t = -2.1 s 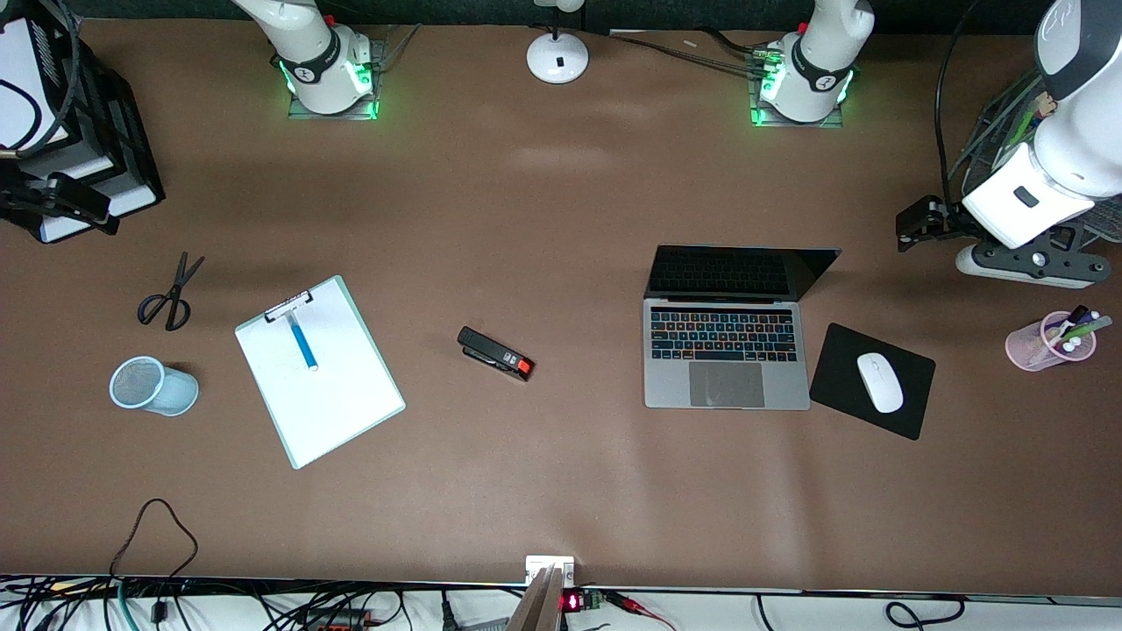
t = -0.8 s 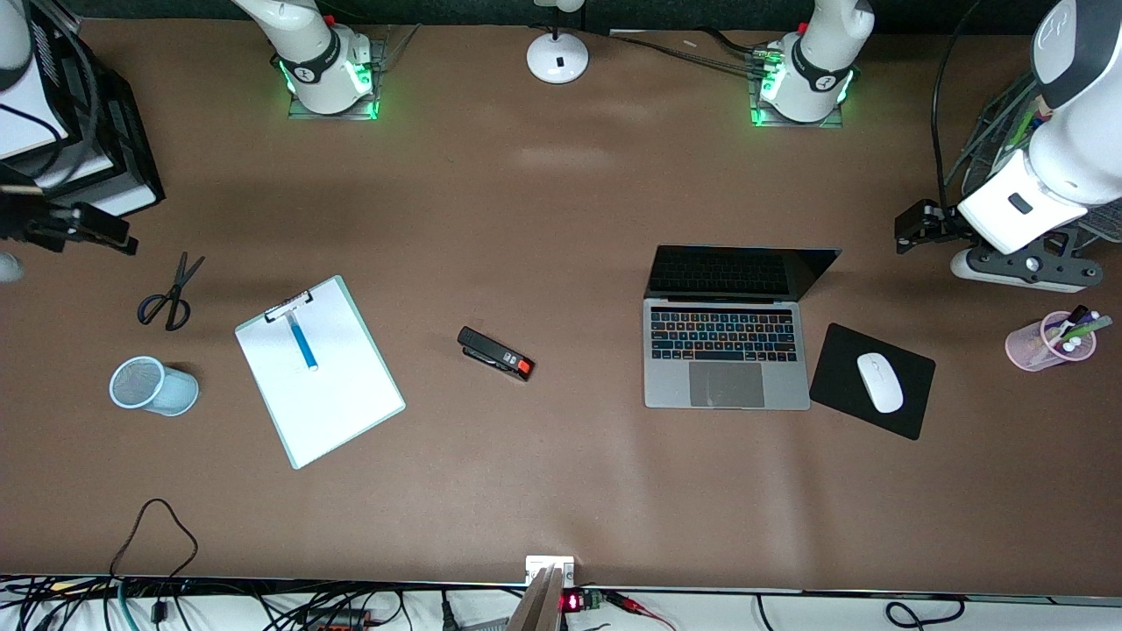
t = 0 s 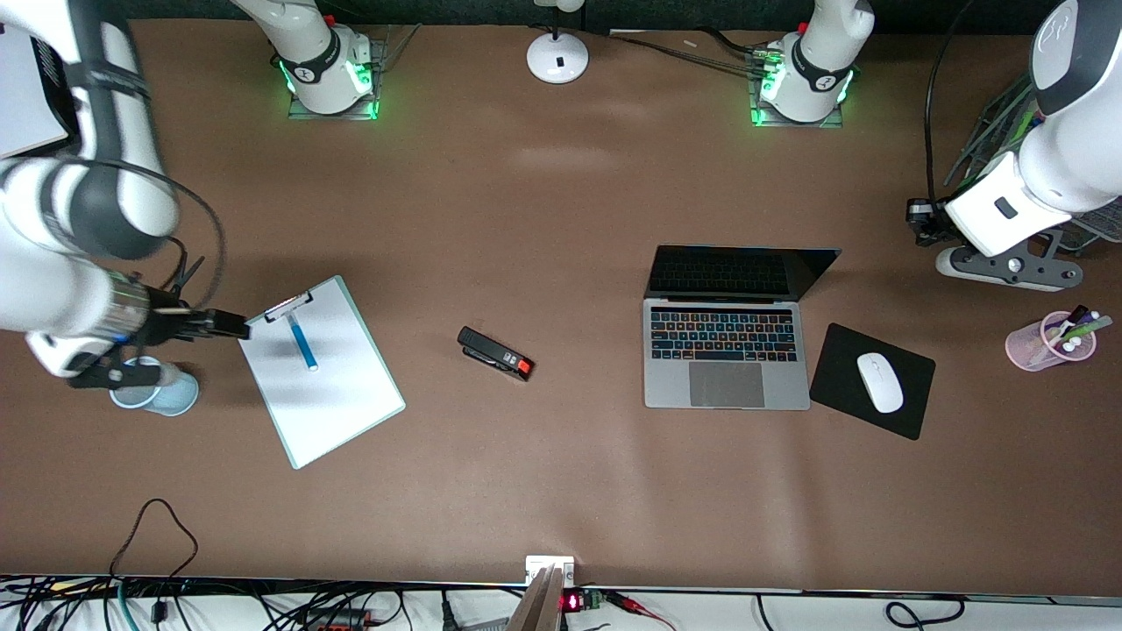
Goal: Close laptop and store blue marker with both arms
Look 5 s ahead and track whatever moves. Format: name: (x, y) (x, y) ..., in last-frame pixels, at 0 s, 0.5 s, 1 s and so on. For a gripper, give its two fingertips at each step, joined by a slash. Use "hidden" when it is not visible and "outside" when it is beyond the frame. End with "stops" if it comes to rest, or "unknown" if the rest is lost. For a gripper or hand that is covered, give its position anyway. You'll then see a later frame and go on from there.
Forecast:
grey laptop: (729, 326) (729, 326) (729, 326) (729, 326) (729, 326) (729, 329) (729, 338) (728, 348) stops
robot's left gripper: (920, 240)/(921, 240) (872, 217)/(872, 217) (807, 197)/(807, 197) (771, 203)/(772, 204) (737, 213)/(737, 213) (732, 237)/(732, 237) (747, 267)/(747, 267) (743, 299)/(743, 299) (742, 330)/(743, 330) (741, 362)/(741, 362) (730, 379)/(731, 379)
robot's right gripper: (190, 335)/(242, 333) (238, 349)/(292, 338) (254, 361)/(304, 342) (264, 371)/(310, 350) (270, 368)/(311, 348) (280, 370)/(314, 353) (288, 369)/(314, 356) (293, 369)/(317, 358) stops

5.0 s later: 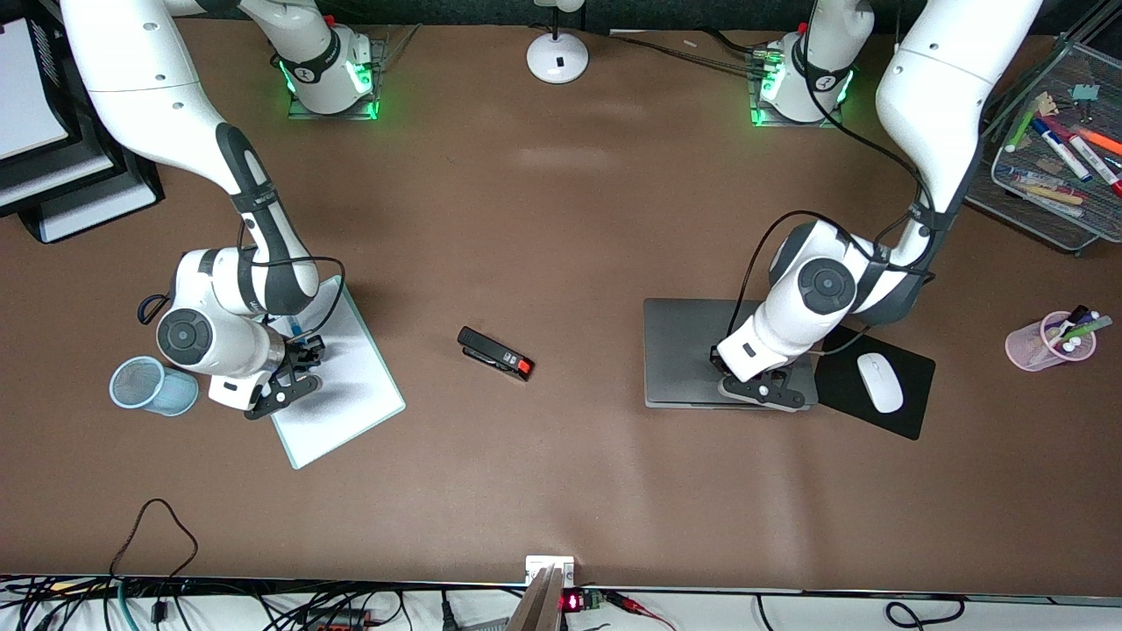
blue marker: (301, 340) (301, 340) (289, 366) (231, 368) (174, 360) (117, 354) (88, 341) (89, 349) (93, 355) (97, 362) (106, 367)
robot's left gripper: (730, 379)/(730, 379) (721, 383)/(722, 383) (721, 386)/(722, 386) (741, 370)/(742, 370) (770, 307)/(771, 307) (769, 263)/(801, 270) (803, 236)/(869, 250) (865, 245)/(931, 257) (888, 239)/(954, 243) stops
robot's right gripper: (301, 368)/(315, 361) (304, 369)/(312, 365) (287, 394)/(295, 390) (227, 398)/(236, 392) (189, 372)/(196, 364) (141, 362)/(146, 352) (106, 346)/(111, 335) (101, 355)/(106, 344) (105, 356)/(111, 346) (110, 367)/(116, 358) (119, 368)/(124, 359)

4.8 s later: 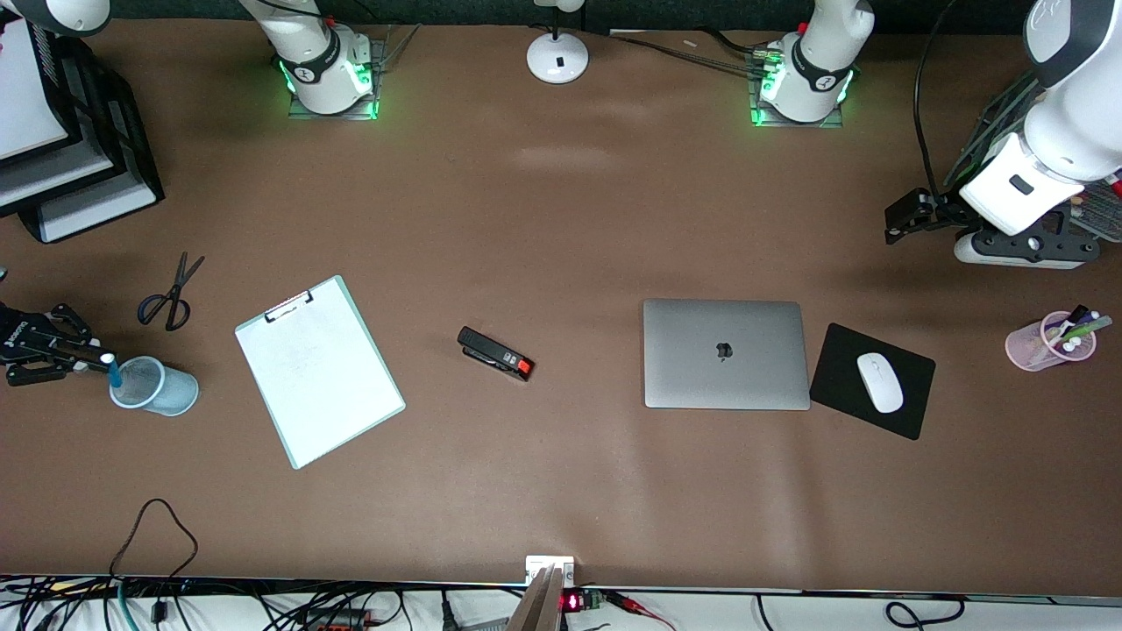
blue marker: (100, 366) (113, 368) (127, 369) (131, 374) (134, 378) (139, 379) (143, 381) (152, 382) stops
robot's right gripper: (115, 368)/(121, 359) (125, 366)/(129, 357) (135, 367)/(139, 358) (143, 370)/(147, 362) (142, 376)/(146, 368) (152, 376)/(156, 368) (153, 378)/(158, 368) (132, 391)/(151, 351) (100, 383)/(121, 332) (81, 375)/(102, 316) (118, 373)/(137, 311)

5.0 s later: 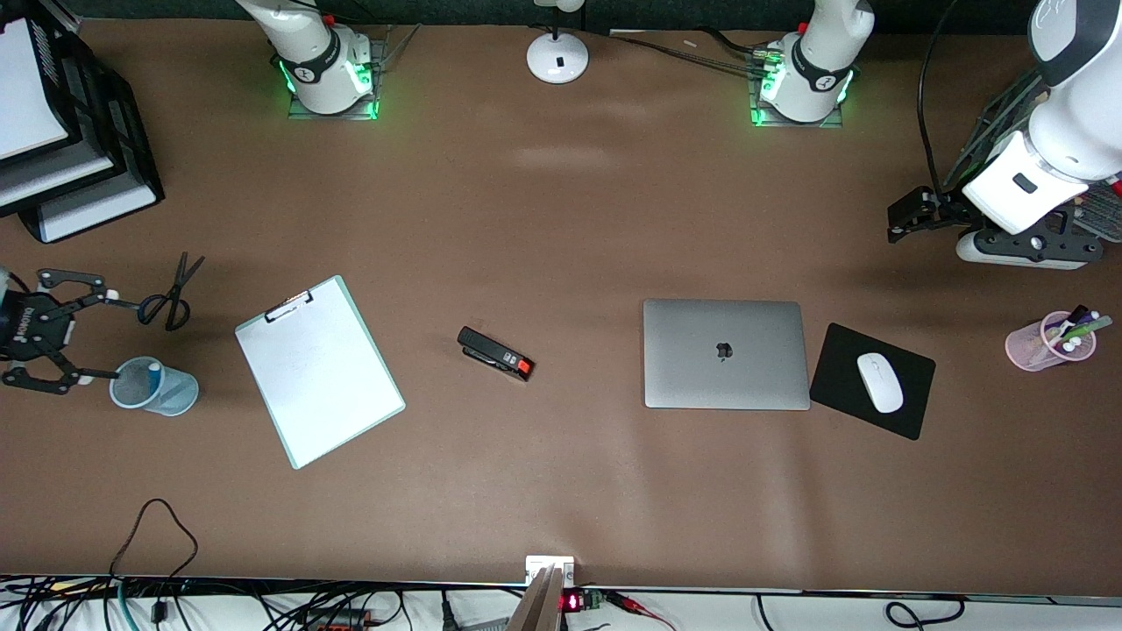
robot's right gripper: (122, 373)/(140, 311) (168, 375)/(190, 311) (199, 370)/(227, 310) (206, 341)/(247, 293) (185, 324)/(237, 295) (164, 294)/(223, 287) (84, 284)/(154, 285) (37, 266)/(108, 270) (40, 234)/(111, 237) (33, 223)/(105, 225) (27, 221)/(100, 224)

